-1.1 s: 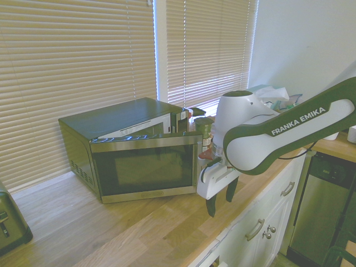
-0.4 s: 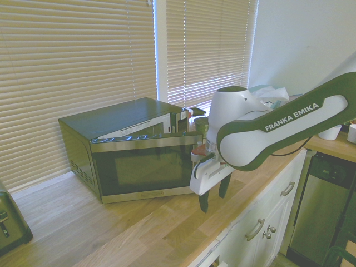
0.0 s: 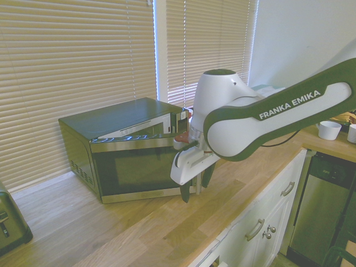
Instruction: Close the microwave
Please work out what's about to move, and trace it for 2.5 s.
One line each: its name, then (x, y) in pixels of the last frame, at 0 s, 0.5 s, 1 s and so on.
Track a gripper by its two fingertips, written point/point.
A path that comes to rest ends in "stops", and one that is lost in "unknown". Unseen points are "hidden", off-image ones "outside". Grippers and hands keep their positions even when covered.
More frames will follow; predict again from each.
microwave door: (149, 168) (148, 168) (147, 166) (144, 160) (140, 155) (139, 154)
robot gripper: (186, 202)/(204, 187) (168, 185)/(188, 174) (160, 168)/(183, 160) (153, 153)/(177, 146) (143, 145)/(168, 139) (140, 144)/(167, 141)

